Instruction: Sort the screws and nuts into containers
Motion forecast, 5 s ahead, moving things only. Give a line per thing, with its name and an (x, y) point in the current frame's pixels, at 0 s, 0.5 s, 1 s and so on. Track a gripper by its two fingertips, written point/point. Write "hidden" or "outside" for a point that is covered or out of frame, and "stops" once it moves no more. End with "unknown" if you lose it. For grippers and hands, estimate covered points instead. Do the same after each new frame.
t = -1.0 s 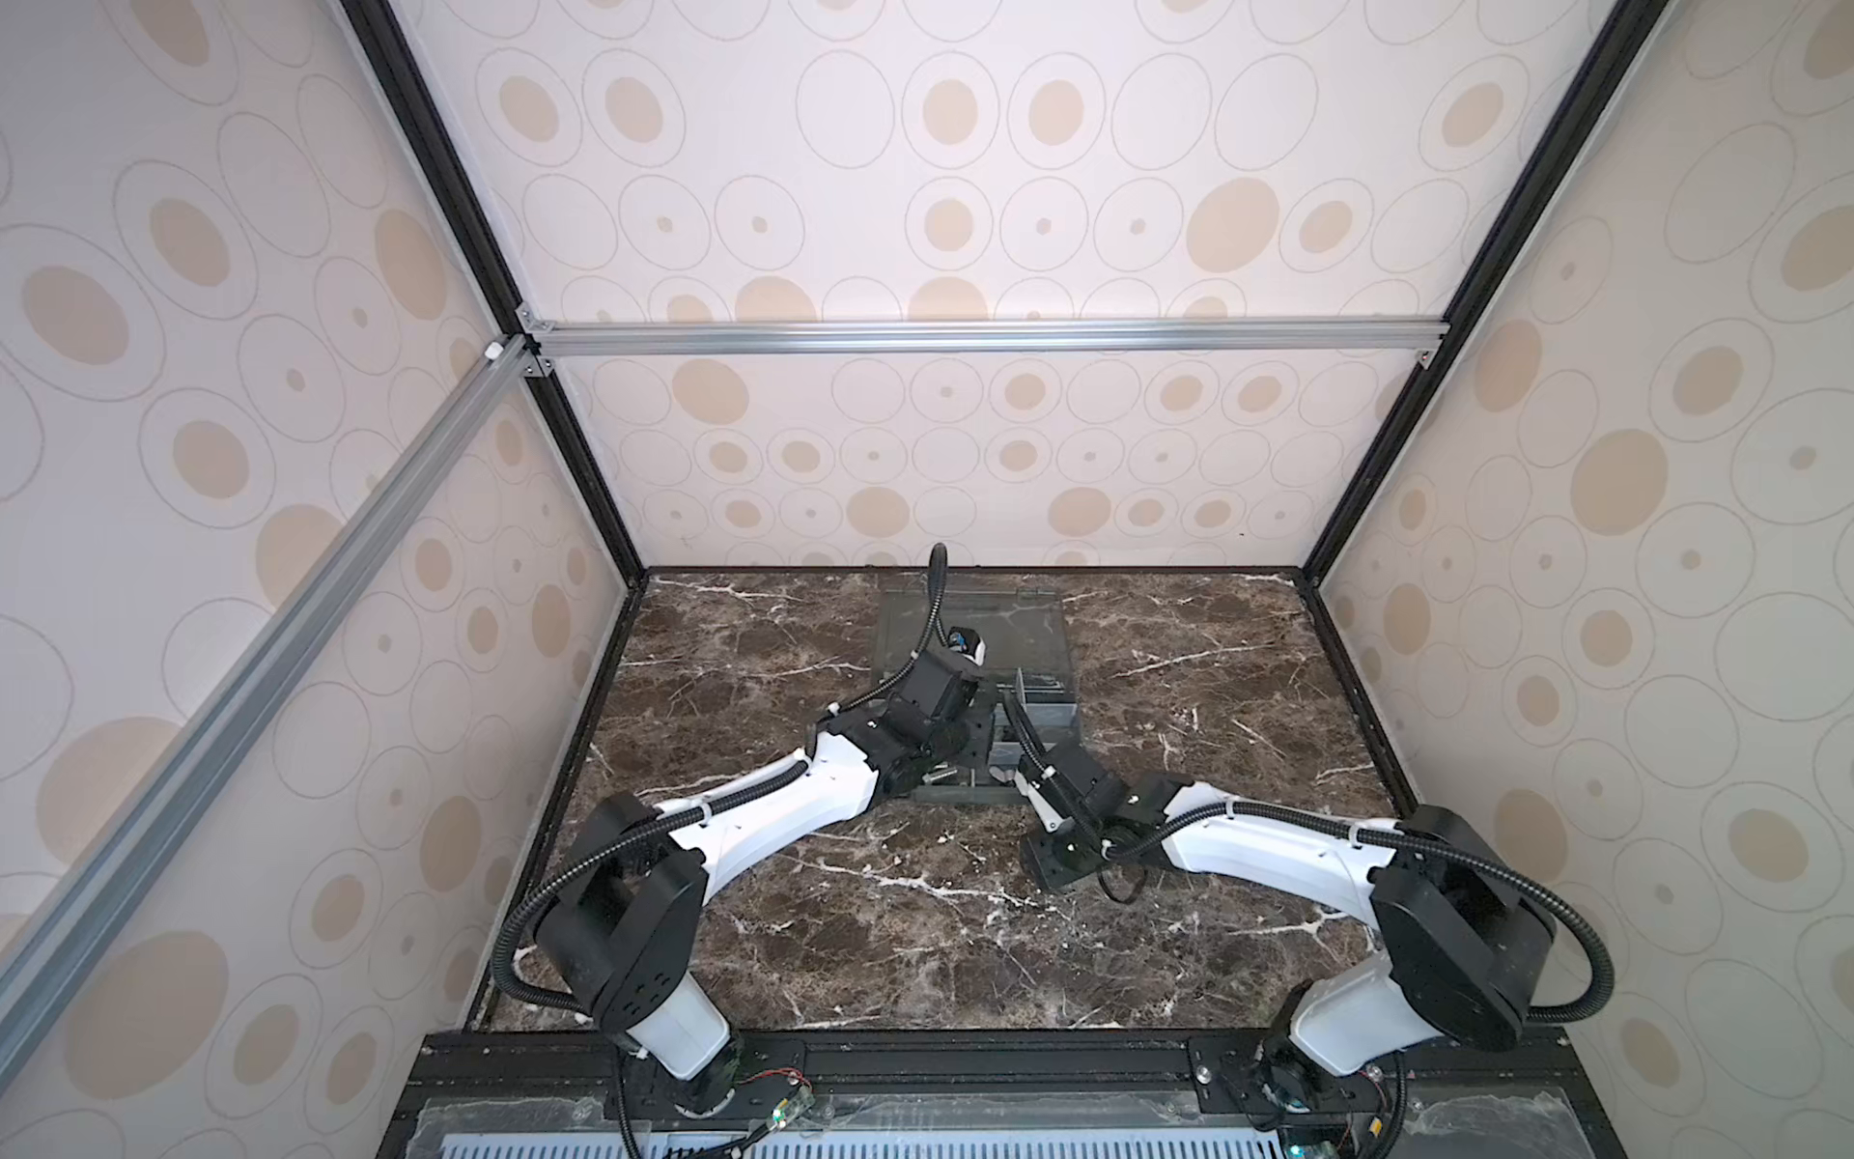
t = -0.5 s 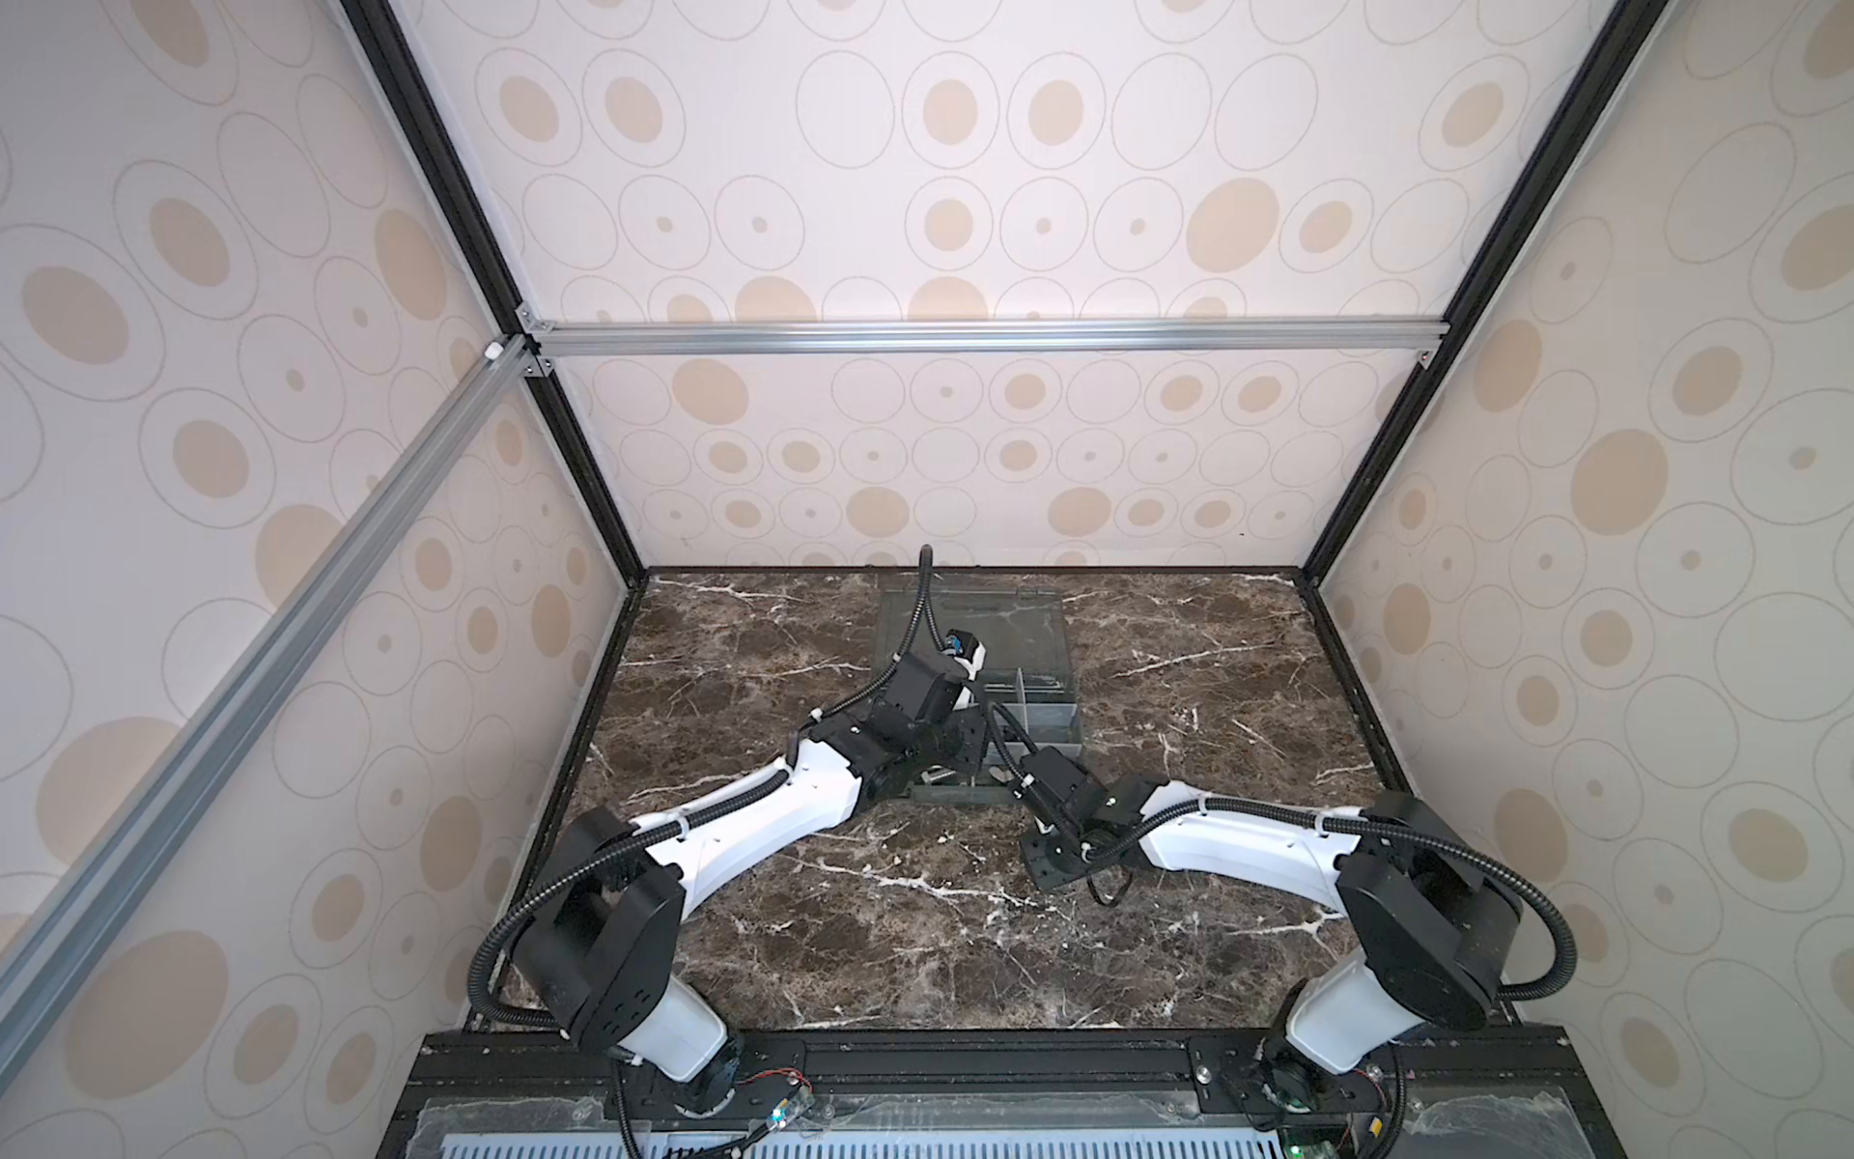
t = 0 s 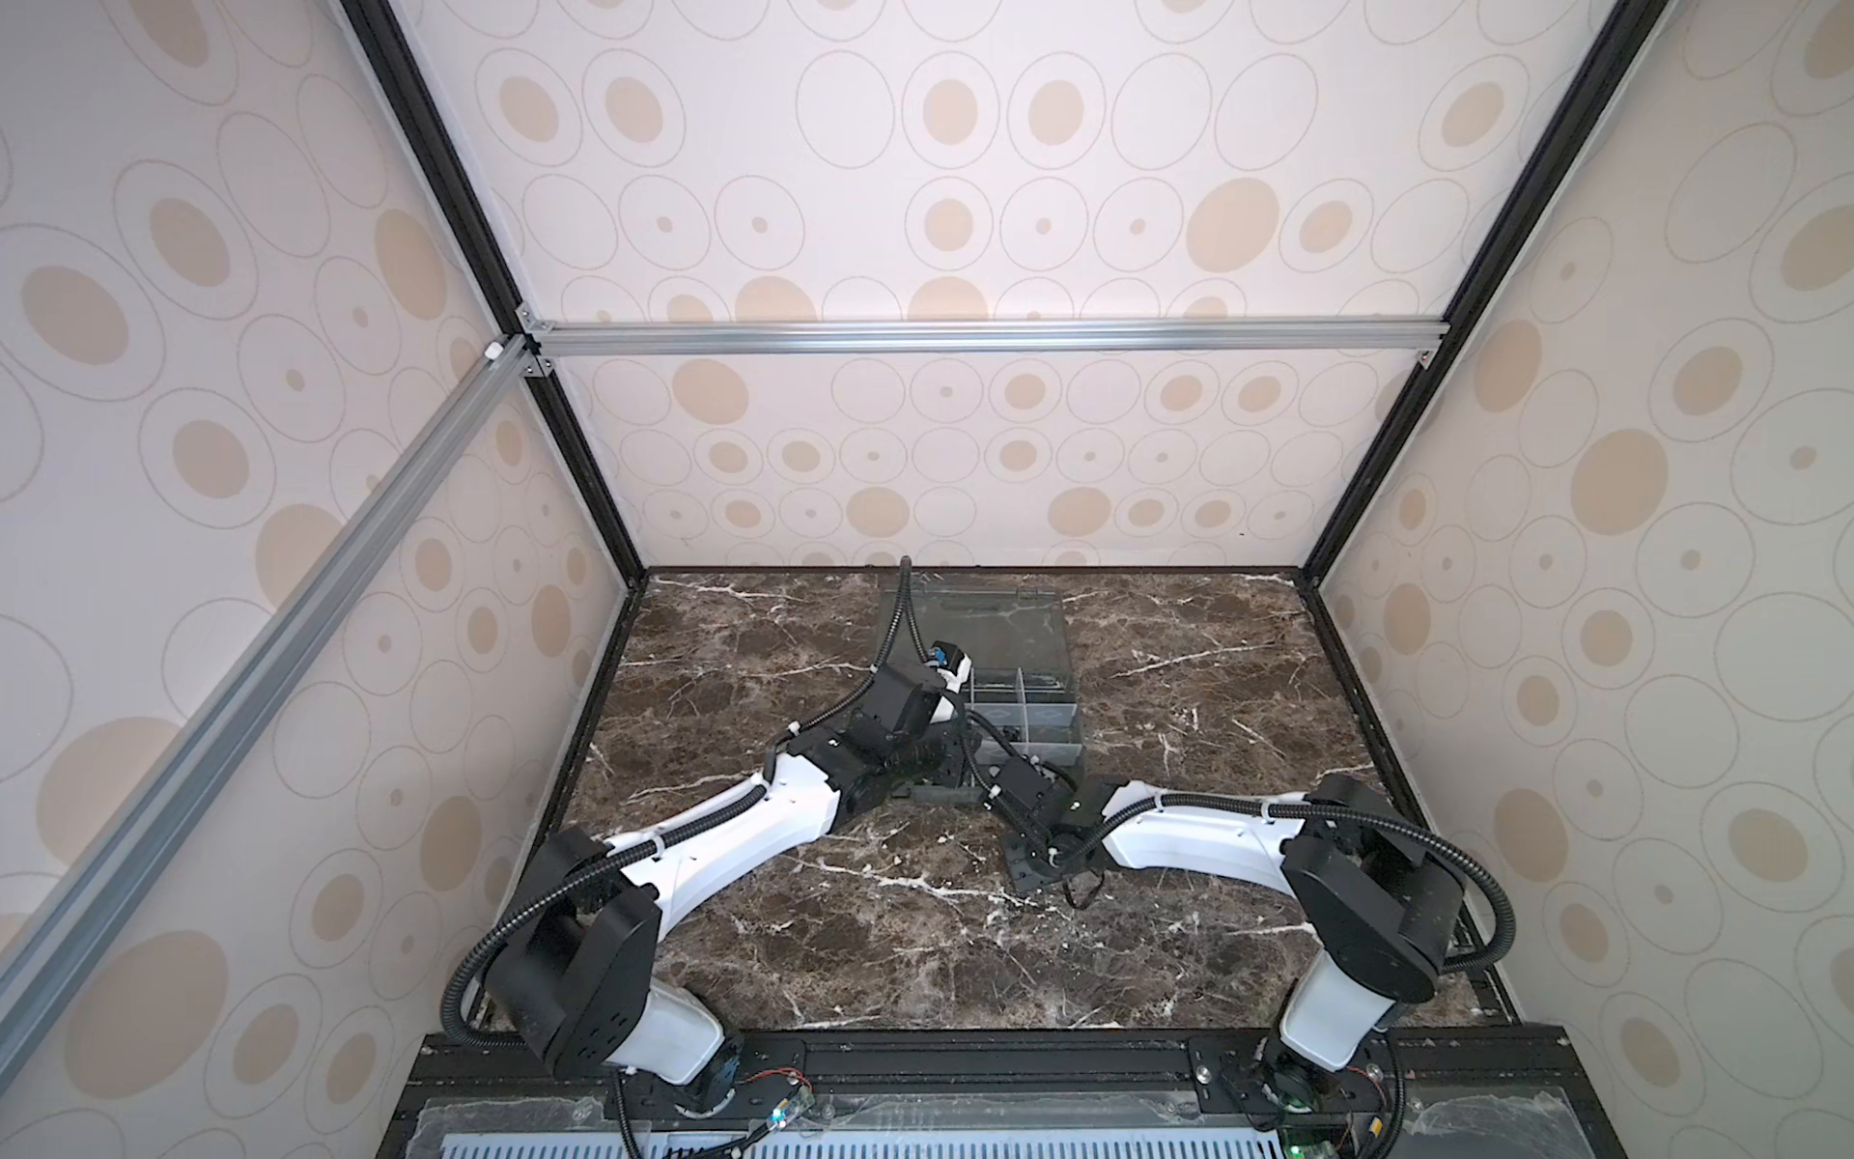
left gripper: (950, 753)/(970, 768) (936, 763)/(956, 775) (928, 767)/(946, 779) (925, 766)/(944, 777) (854, 757)/(899, 760) (766, 748)/(842, 739) (678, 739)/(785, 719) (675, 742)/(779, 725) (672, 745)/(773, 731) stops
right gripper: (1011, 884)/(1023, 892) (999, 864)/(1008, 873) (997, 775)/(1005, 781) (1001, 732)/(1012, 734) (1049, 725)/(1084, 728) (1108, 722)/(1172, 729) (1167, 719)/(1260, 730) (1175, 723)/(1267, 734) (1182, 727)/(1275, 738) stops

